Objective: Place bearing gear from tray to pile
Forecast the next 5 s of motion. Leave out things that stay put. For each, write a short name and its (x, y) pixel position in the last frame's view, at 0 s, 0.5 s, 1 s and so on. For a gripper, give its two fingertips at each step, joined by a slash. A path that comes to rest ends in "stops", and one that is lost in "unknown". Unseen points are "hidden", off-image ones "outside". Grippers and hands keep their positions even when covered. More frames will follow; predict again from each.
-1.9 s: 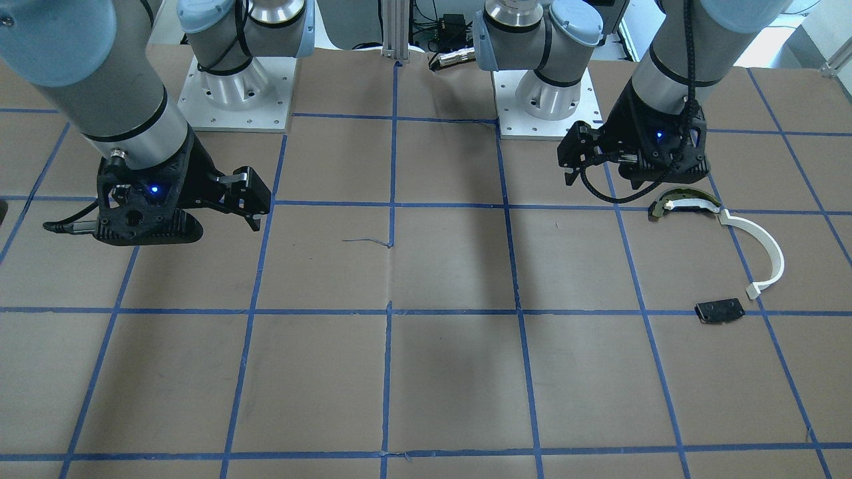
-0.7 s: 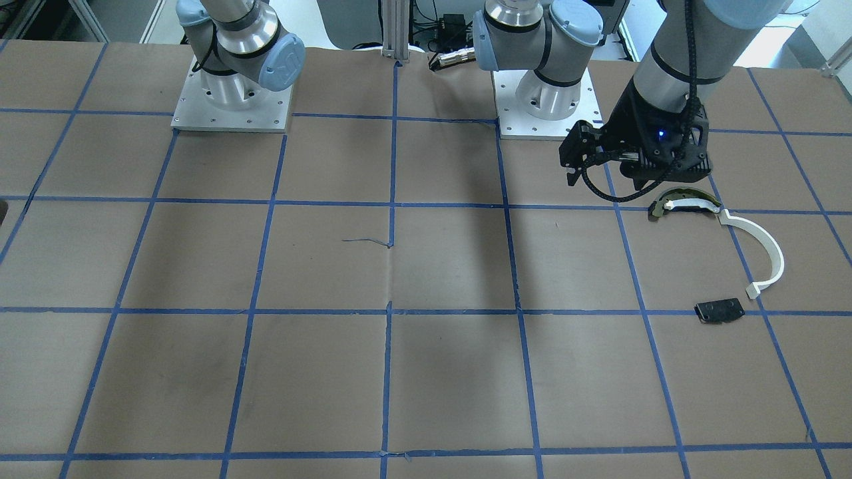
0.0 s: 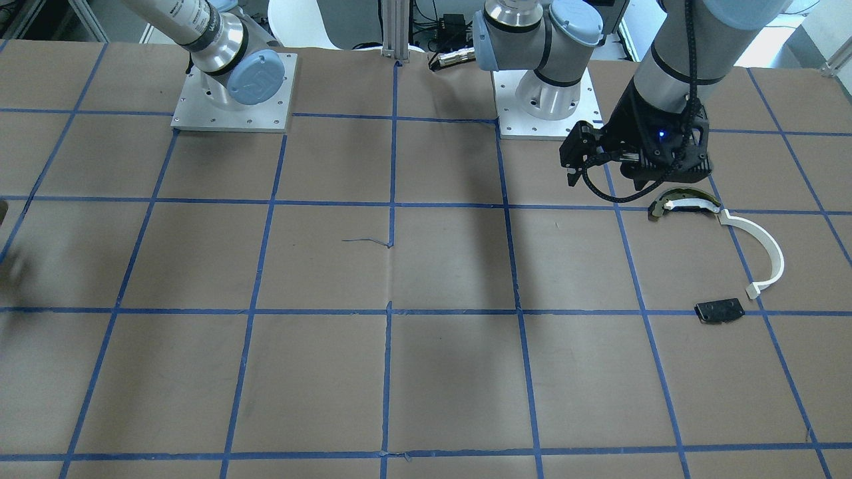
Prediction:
robot's left gripper: (632, 187)/(572, 183) (632, 187)/(572, 183) (632, 187)/(572, 183) (632, 187)/(572, 183) (631, 187)/(571, 183) (631, 190)/(571, 186) (631, 192)/(572, 188) (632, 200)/(572, 196) (623, 224)/(565, 221) (544, 256)/(488, 250) (479, 271)/(429, 262)
robot's right gripper: outside outside outside outside outside (138, 296)/(129, 298) (339, 279)/(332, 278) (406, 258)/(398, 257) (391, 282)/(351, 279) (180, 282)/(118, 285) outside

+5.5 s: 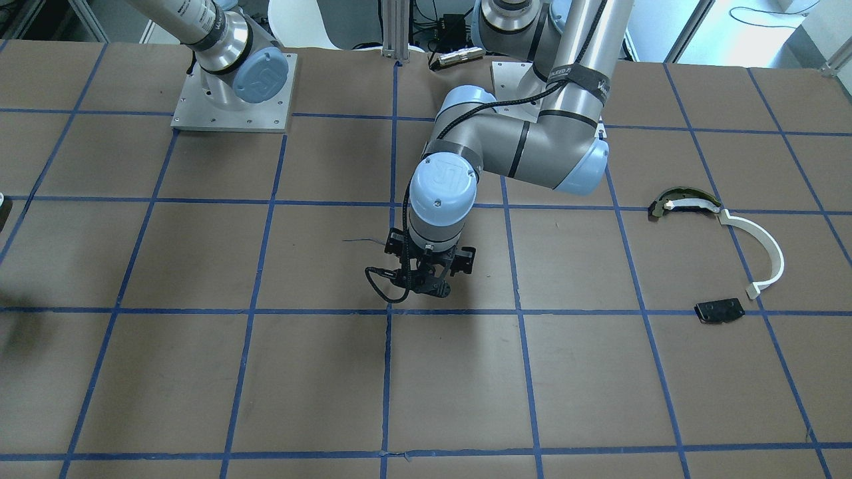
robot's left gripper: (451, 271)/(406, 260) (451, 265)/(408, 254) (448, 268)/(411, 258) (443, 270)/(414, 263) (436, 269)/(420, 265) (441, 277)/(428, 274) (517, 300)/(504, 300) (673, 303)/(660, 304) (738, 267)/(728, 268) (718, 258)/(709, 259) (716, 258)/(707, 259)
robot's right gripper: outside outside outside outside outside outside (13, 277)/outside (261, 269)/(248, 268) (395, 262)/(382, 262) (410, 272)/(379, 272) (310, 281)/(249, 285)

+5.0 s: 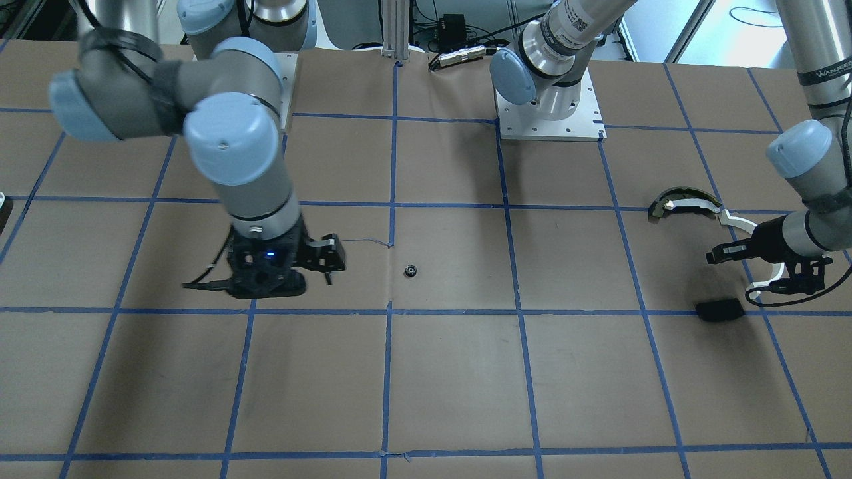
robot's left gripper: (716, 258)/(707, 259) (721, 258)/(702, 260) (735, 279)/(693, 282) (635, 314)/(584, 307) (497, 295)/(447, 288) (452, 283)/(405, 274) (439, 278)/(395, 269) (431, 276)/(392, 267) (422, 275)/(399, 270) (416, 274)/(405, 272) (441, 289)/(429, 287)
robot's right gripper: (327, 283)/(269, 286) (214, 226)/(139, 231) (212, 152)/(134, 151) (222, 149)/(149, 148) (215, 160)/(140, 159) (208, 163)/(133, 161) stops

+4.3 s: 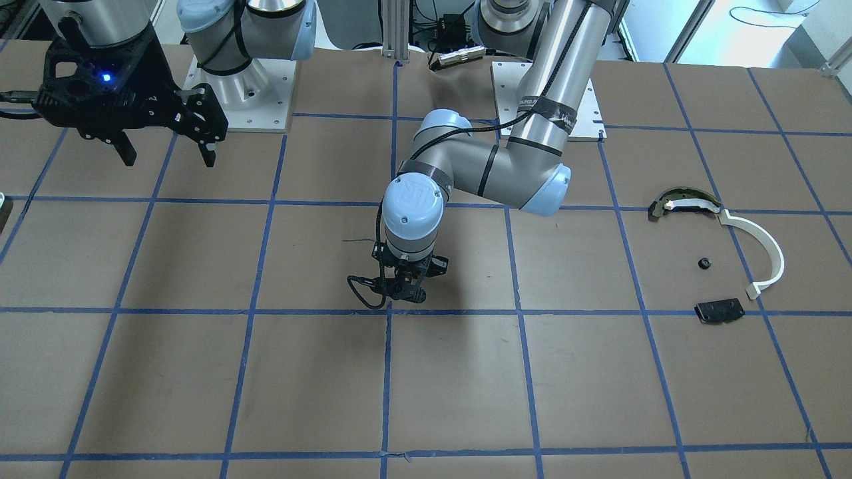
robot's left gripper: (416, 274)/(404, 271) (417, 277)/(405, 275) (502, 308)/(490, 306) (633, 302)/(621, 302) (711, 276)/(700, 276) (712, 267)/(702, 267) (706, 263)/(695, 263) (709, 263)/(690, 263) (727, 265)/(687, 264) (732, 278)/(680, 275) (682, 235)/(620, 228)

